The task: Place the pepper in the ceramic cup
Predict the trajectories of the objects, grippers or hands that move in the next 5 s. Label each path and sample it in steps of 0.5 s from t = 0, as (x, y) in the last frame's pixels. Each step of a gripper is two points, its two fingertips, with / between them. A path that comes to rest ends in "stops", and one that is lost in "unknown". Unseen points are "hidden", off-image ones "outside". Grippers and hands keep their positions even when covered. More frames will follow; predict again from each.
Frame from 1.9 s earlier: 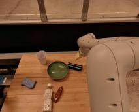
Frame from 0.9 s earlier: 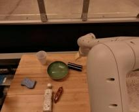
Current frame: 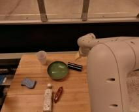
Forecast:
red pepper: (58, 95) (58, 95) (58, 95) (58, 95) (58, 95) (58, 95) (58, 95) (58, 95) (59, 95) (60, 96) (61, 91)
robot's right gripper: (76, 60)/(89, 57) (73, 65)/(86, 63) (68, 74)/(81, 72) (66, 76)/(80, 73) (64, 80)/(78, 76) (60, 89)/(73, 84) (56, 93)/(70, 87) (55, 94)/(69, 89) (53, 96)/(63, 91) (56, 94)/(60, 93) (59, 89)/(63, 87)

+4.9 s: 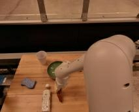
red pepper: (60, 94) (64, 80) (61, 68) (57, 63) (54, 61) (52, 58) (50, 54) (48, 53) (45, 52) (42, 50) (40, 49)
robot's right gripper: (58, 91)/(62, 90) (63, 77)/(67, 76) (60, 65)/(64, 64) (51, 58)/(54, 57) (50, 58)/(53, 56) (50, 57)/(53, 55) (47, 52)/(51, 50) (45, 51)/(48, 49) (42, 50)/(45, 48) (39, 48)/(42, 46) (36, 47)/(39, 45)

